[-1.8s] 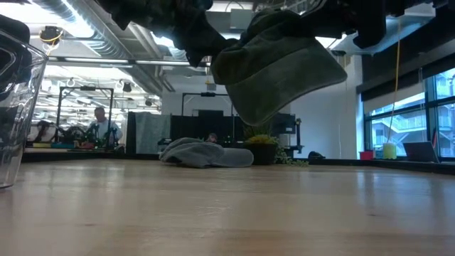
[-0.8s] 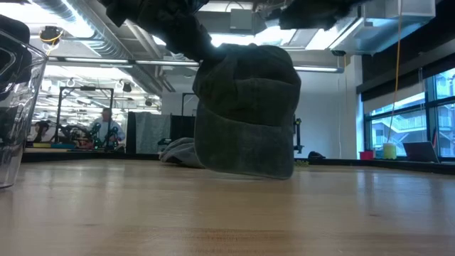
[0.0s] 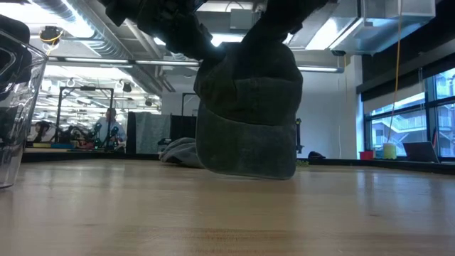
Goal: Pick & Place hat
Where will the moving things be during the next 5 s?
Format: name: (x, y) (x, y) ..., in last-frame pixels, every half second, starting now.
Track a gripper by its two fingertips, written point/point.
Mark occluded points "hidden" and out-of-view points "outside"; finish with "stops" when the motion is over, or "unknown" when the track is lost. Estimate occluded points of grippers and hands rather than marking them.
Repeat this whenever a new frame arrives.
dark green baseball cap: (248, 110) (253, 109) (274, 83) (304, 21) hidden hidden hidden hidden hidden hidden hidden
robot's left gripper: (226, 58)/(226, 58) (228, 64)/(227, 63) (223, 46)/(221, 42) (207, 39)/(207, 33) (207, 42)/(207, 37) stops
robot's right gripper: (243, 47)/(241, 51) (247, 54)/(247, 54) (264, 30)/(264, 31) outside outside outside outside outside outside outside outside

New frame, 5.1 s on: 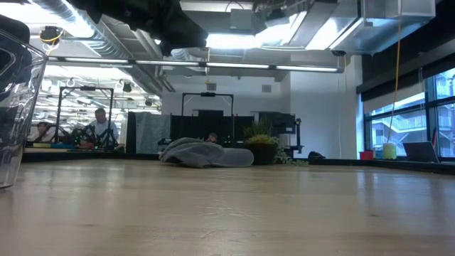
light gray baseball cap: (204, 154) (204, 154) (204, 154) (204, 154) (204, 154) (207, 155) (208, 155) (210, 125) (186, 77) (132, 13) hidden
robot's left gripper: (207, 43)/(207, 36) (219, 68)/(221, 64) (200, 91)/(204, 89) (184, 116)/(194, 114) (166, 147)/(180, 147) (165, 167)/(180, 167) (173, 166)/(175, 166) (195, 117)/(195, 117) (181, 36)/(181, 35) outside outside
robot's right gripper: outside outside (337, 10)/(337, 17) (291, 52)/(284, 66) (303, 72)/(292, 85) (304, 74)/(292, 85) (309, 85)/(297, 94) (311, 89)/(298, 97) (313, 97)/(301, 104) (309, 101)/(300, 106) (307, 105)/(302, 109)

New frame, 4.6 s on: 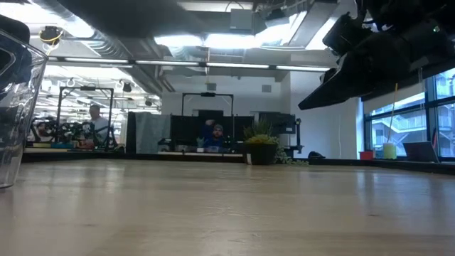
robot's left gripper: outside outside outside outside outside outside outside outside (141, 25)/(140, 18) (134, 64)/(136, 59) (128, 77)/(132, 72)
robot's right gripper: (308, 103)/(301, 107) (307, 105)/(302, 110) (307, 104)/(302, 110) (306, 103)/(303, 111) (306, 103)/(303, 111) (306, 103)/(304, 112) (313, 99)/(306, 112) (325, 61)/(307, 81) (356, 51)/(338, 71) (353, 55)/(337, 71) (359, 53)/(343, 68)

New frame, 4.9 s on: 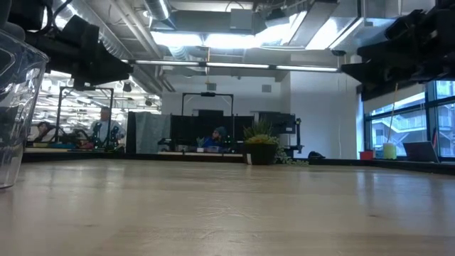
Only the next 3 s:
robot's left gripper: (130, 76)/(134, 71) (121, 82)/(124, 77) (123, 78)/(125, 73) stops
robot's right gripper: (356, 54)/(341, 69) (370, 45)/(352, 61) (363, 60)/(349, 74) (354, 76)/(345, 87) stops

